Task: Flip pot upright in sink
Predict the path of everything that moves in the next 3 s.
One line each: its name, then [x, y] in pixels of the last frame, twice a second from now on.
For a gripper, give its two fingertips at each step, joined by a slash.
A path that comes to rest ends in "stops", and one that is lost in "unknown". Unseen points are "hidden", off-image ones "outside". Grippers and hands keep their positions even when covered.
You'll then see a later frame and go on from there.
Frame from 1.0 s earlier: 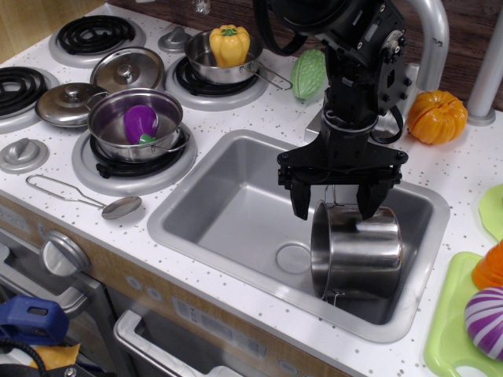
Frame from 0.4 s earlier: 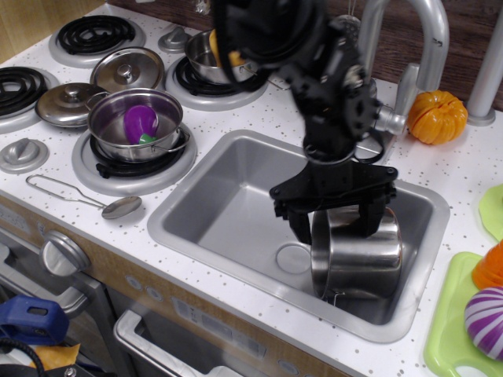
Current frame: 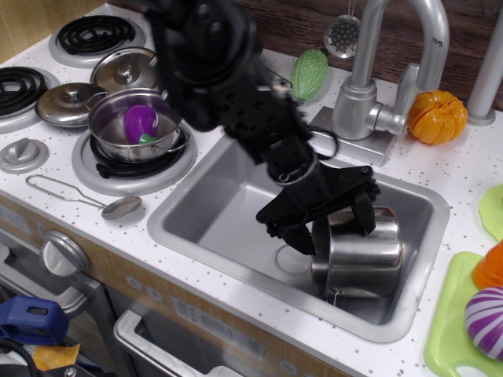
tall steel pot: [356, 251] [356, 251] [358, 251] [355, 254] [343, 249] [326, 245] [299, 234]
black robot gripper: [312, 254]/[369, 233] [330, 247]/[377, 215] [344, 242]/[390, 205] [353, 235]/[384, 217] [360, 222]/[369, 219] [355, 230]/[367, 226] [340, 230]/[354, 229]

